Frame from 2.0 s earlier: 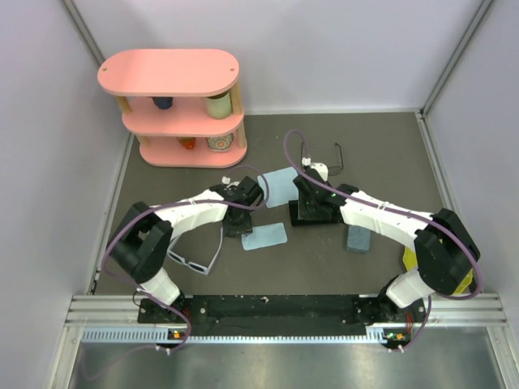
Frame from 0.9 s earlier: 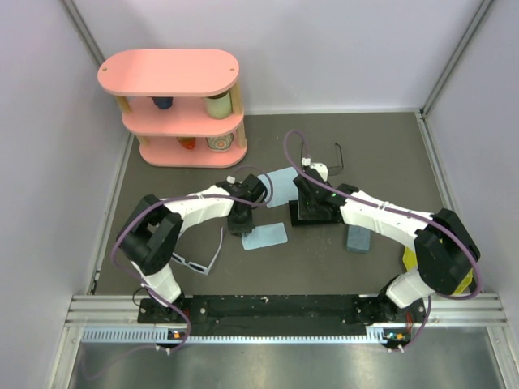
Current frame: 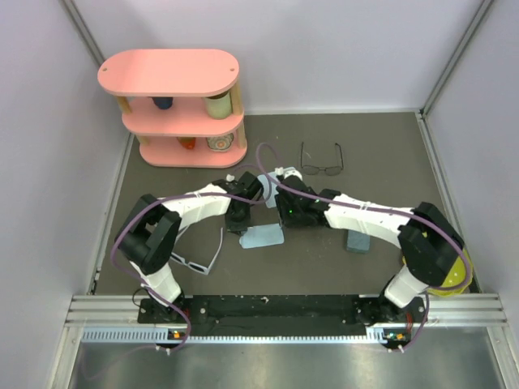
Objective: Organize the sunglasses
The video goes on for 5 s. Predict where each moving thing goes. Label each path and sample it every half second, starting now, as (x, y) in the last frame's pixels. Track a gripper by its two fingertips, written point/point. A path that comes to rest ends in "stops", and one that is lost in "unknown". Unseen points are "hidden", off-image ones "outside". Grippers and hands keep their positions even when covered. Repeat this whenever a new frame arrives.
folded light blue cloth: (262, 236) (262, 236) (264, 232) (266, 227) (273, 222) (291, 218) (309, 214) (315, 213) stops
robot's left gripper: (241, 234)/(241, 234) (242, 234)/(242, 234) (245, 235)/(245, 235) (245, 234)/(245, 234) (256, 212)/(256, 212) (281, 199)/(281, 199) (300, 202)/(300, 202) (303, 203)/(303, 203) (301, 205)/(301, 205) stops
robot's right gripper: (281, 222)/(289, 220) (277, 228)/(284, 226) (278, 227)/(280, 226) (280, 225)/(280, 225) (282, 209)/(282, 209) (302, 198)/(302, 198) (324, 204)/(324, 204) (331, 204)/(331, 204) stops

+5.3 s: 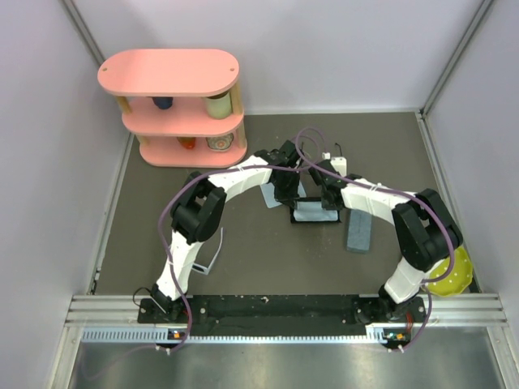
folded light blue cloth: (315, 211) (314, 211) (314, 210) (314, 210) (314, 210) (313, 210) (313, 210) (313, 210) (317, 227) (322, 233) (323, 233)
open black glasses case: (315, 211) (314, 210) (313, 209) (313, 209) (313, 209) (312, 208) (312, 208) (312, 208) (318, 226) (322, 233) (323, 233)
robot's left gripper: (296, 208)/(296, 208) (293, 204)/(294, 204) (292, 204)/(294, 204) (295, 203)/(296, 203) (297, 207)/(297, 207) (293, 208)/(295, 208) (287, 197)/(292, 196) (249, 204)/(254, 203) (246, 200)/(251, 199) (221, 200)/(234, 196) (172, 192)/(197, 182)
robot's right gripper: (335, 205)/(335, 205) (335, 203)/(335, 203) (333, 204)/(335, 204) (333, 201)/(334, 201) (331, 207)/(331, 207) (333, 204)/(333, 204) (321, 186)/(324, 187) (302, 193)/(305, 193) (292, 219)/(295, 218) (284, 220)/(294, 218) (239, 243)/(252, 240)

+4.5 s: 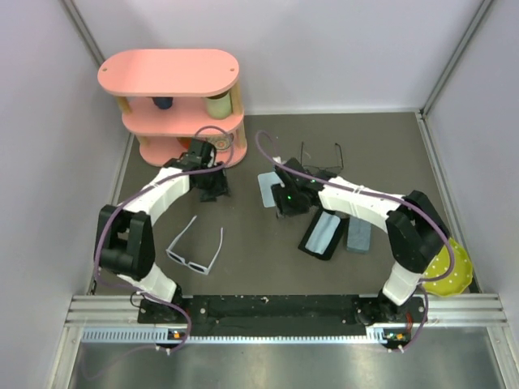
white sunglasses: (195, 251) (195, 251) (195, 252) (198, 253) (221, 250) (260, 202) (264, 198) (264, 203) (268, 210) (276, 206) (275, 209)
robot's left gripper: (217, 199)/(230, 195) (170, 193)/(195, 182) (144, 211)/(165, 192) (138, 216)/(158, 195) (150, 218)/(171, 198) (198, 199)/(204, 194) (227, 169)/(227, 169) (252, 193)/(252, 193) (267, 205)/(265, 208) (251, 180)/(259, 182) (263, 206)/(265, 203)
robot's right gripper: (279, 217)/(290, 214) (237, 248)/(250, 244) (212, 253)/(227, 251) (216, 261)/(222, 261) (246, 247)/(246, 247) (289, 187)/(289, 187) (292, 175)/(292, 175) (283, 180)/(283, 180) (282, 175)/(282, 175) (292, 168)/(292, 168) (286, 168)/(286, 168)

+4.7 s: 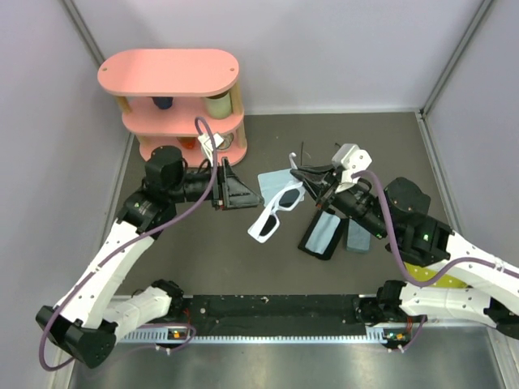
white sunglasses: (277, 207) (274, 210) (270, 214) (270, 218) (273, 221) (274, 224) (275, 224) (276, 219) (276, 210) (277, 201) (275, 192)
robot's left gripper: (258, 202)/(264, 199) (264, 210)/(265, 208) (268, 218)/(268, 217) (272, 222)/(272, 222) (274, 221)/(274, 221) (274, 224)/(274, 224) (274, 223)/(274, 223) (277, 216)/(277, 216) (278, 209)/(278, 209) (279, 210)/(279, 210) (271, 186)/(271, 186)
robot's right gripper: (293, 167)/(293, 167) (281, 169)/(281, 169) (276, 172)/(276, 172) (276, 174)/(276, 174) (290, 181)/(300, 168) (310, 161)/(312, 159) (276, 183)/(277, 182) (261, 210)/(261, 210) (262, 202)/(264, 200) (288, 184)/(289, 183) (269, 215)/(279, 206)

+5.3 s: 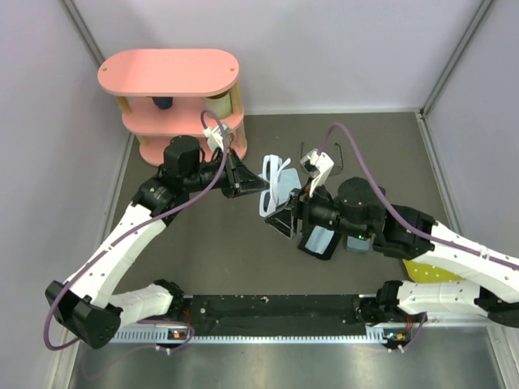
white sunglasses: (271, 186) (270, 185) (269, 183) (266, 196) (265, 198) (265, 194) (265, 192) (265, 191) (263, 191) (261, 191) (259, 194)
robot's left gripper: (270, 185)/(270, 185) (268, 184)/(268, 184) (267, 183)/(267, 183) (265, 196)/(265, 196) (264, 197)/(264, 197) (264, 192)/(264, 192) (264, 190)/(264, 190) (264, 189)/(264, 189) (264, 192)/(264, 192) (262, 190)/(262, 190) (259, 192)/(259, 192)
robot's right gripper: (265, 217)/(276, 208) (273, 206)/(284, 199) (273, 207)/(274, 206) (280, 186)/(290, 181) (285, 185)/(285, 185) (268, 202)/(268, 202) (264, 201)/(264, 201) (265, 201)/(265, 201) (251, 209)/(258, 203) (245, 209)/(254, 201) (249, 206)/(255, 197)

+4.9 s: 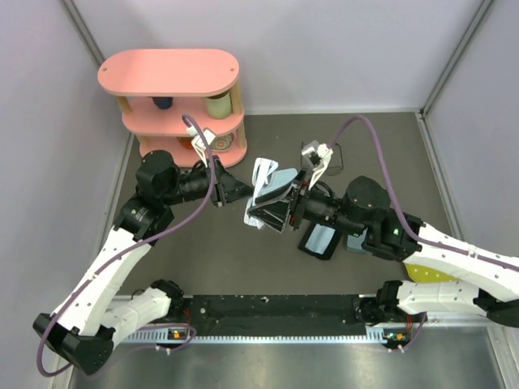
folded light blue cloth: (323, 233) (323, 233) (323, 233) (323, 233) (323, 233) (323, 233) (319, 233) (303, 234) (288, 235) (278, 233) (278, 233)
open black glasses case: (323, 233) (323, 233) (323, 233) (323, 233) (323, 233) (323, 233) (319, 233) (304, 234) (289, 235) (279, 233) (279, 233)
white sunglasses: (259, 193) (255, 203) (255, 206) (258, 203) (259, 201) (264, 200) (264, 203) (259, 206) (259, 215) (265, 228) (274, 232)
robot's left gripper: (259, 190)/(259, 190) (255, 205)/(255, 205) (253, 202)/(253, 202) (258, 201)/(258, 201) (258, 199)/(258, 199) (263, 199)/(263, 199) (264, 199)/(264, 199) (258, 205)/(258, 205) (251, 212)/(251, 212) (264, 226)/(264, 226) (271, 228)/(271, 228)
robot's right gripper: (248, 208)/(255, 199) (258, 184)/(265, 176) (250, 206)/(253, 204) (256, 196)/(263, 192) (320, 204)/(333, 208) (341, 236)/(349, 239) (336, 237)/(339, 238) (329, 234)/(329, 234) (295, 234)/(296, 234) (290, 219)/(307, 223) (321, 226)/(337, 232)

